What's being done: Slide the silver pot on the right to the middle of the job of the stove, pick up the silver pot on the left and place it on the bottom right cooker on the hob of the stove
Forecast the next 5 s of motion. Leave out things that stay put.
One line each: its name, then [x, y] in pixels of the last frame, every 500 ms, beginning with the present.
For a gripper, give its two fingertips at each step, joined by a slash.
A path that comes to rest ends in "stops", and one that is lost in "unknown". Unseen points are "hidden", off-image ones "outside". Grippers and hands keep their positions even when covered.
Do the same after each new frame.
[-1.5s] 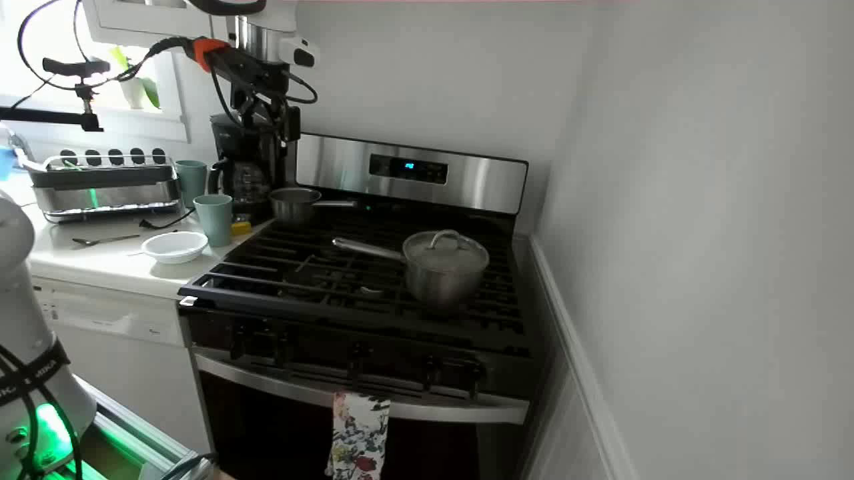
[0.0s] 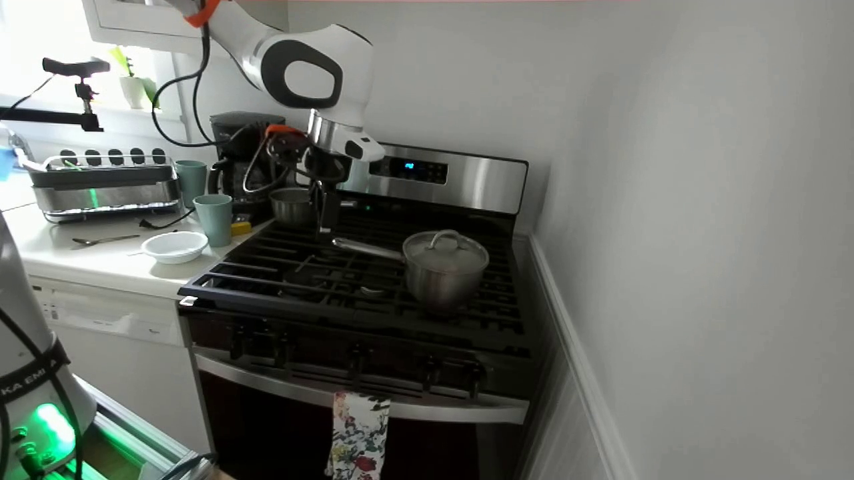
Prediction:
silver pot with lid: [439, 268] [439, 268] [439, 268] [439, 268] [439, 268] [437, 266] [427, 259] [411, 249] [396, 239] [389, 237] [384, 237]
gripper: [322, 242]/[314, 222] [353, 249]/[351, 231] [364, 256]/[364, 241] [366, 263]/[366, 254] [367, 263]/[367, 255] [367, 262]/[367, 256] [358, 253]/[357, 248] [349, 247]/[347, 242] [335, 235]/[333, 230] [324, 232]/[320, 227] [320, 239]/[316, 234]

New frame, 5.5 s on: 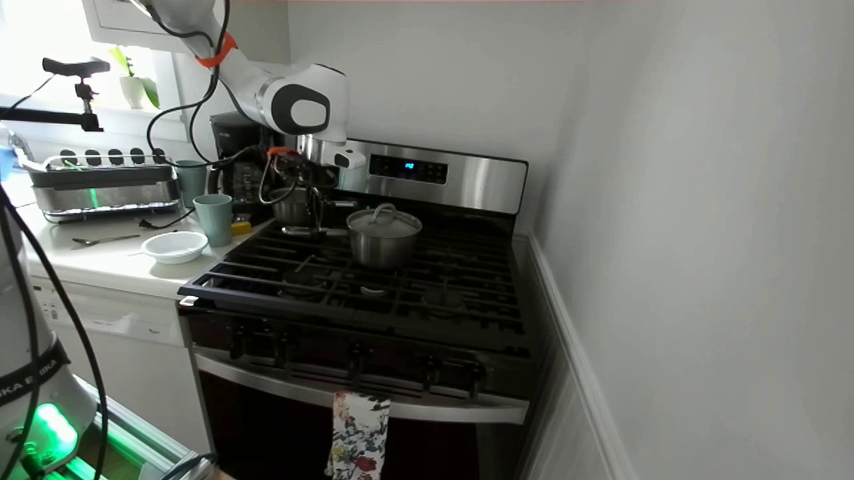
small open silver saucepan: [299, 205] [299, 205] [299, 205] [299, 205] [299, 205] [299, 205] [299, 205] [302, 205] [310, 195] [322, 182] [333, 172]
gripper: [322, 239]/[315, 228] [331, 201]/[319, 186] [308, 182]/[296, 166] [306, 187]/[294, 171] [304, 204]/[293, 189] [305, 212]/[296, 196] [304, 217]/[300, 209] [305, 216]/[304, 215] [315, 210]/[315, 209] [326, 191]/[325, 190] [341, 183]/[341, 182]

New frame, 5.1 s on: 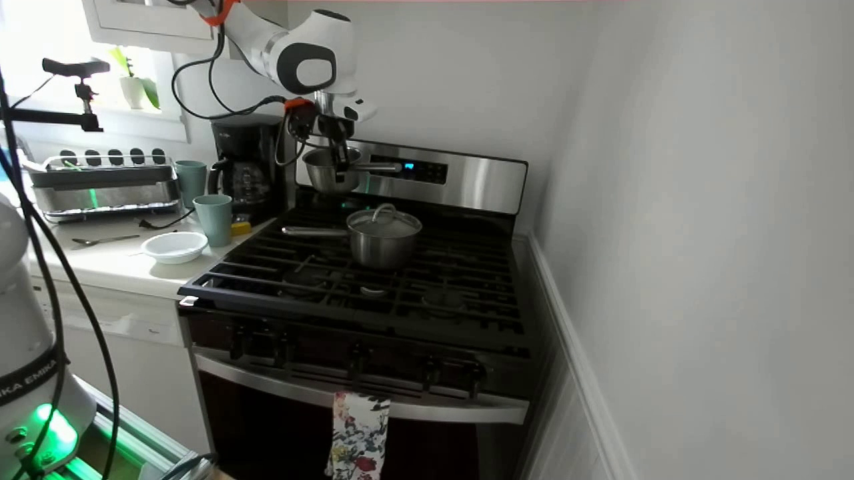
small open silver saucepan: [335, 171] [344, 181] [376, 177] [389, 191] [402, 205] [415, 220] [434, 252] [447, 261] [448, 269] [448, 277] [448, 279]
gripper: [341, 182]/[341, 181] [347, 193]/[347, 192] [377, 191]/[377, 190] [396, 203]/[396, 202] [408, 226]/[409, 225] [402, 238]/[403, 237] [417, 269]/[418, 268] [429, 276]/[431, 274] [433, 283]/[434, 281] [434, 290]/[435, 289] [437, 289]/[447, 277]

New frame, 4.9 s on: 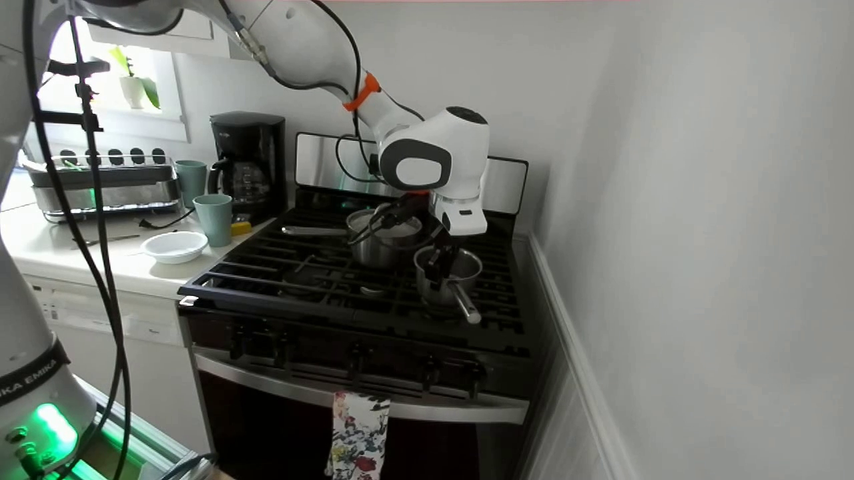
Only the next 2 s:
gripper: [436, 290]/[445, 279] [446, 276]/[463, 253] [453, 267]/[467, 243] [468, 229]/[464, 208] [454, 190]/[438, 176]

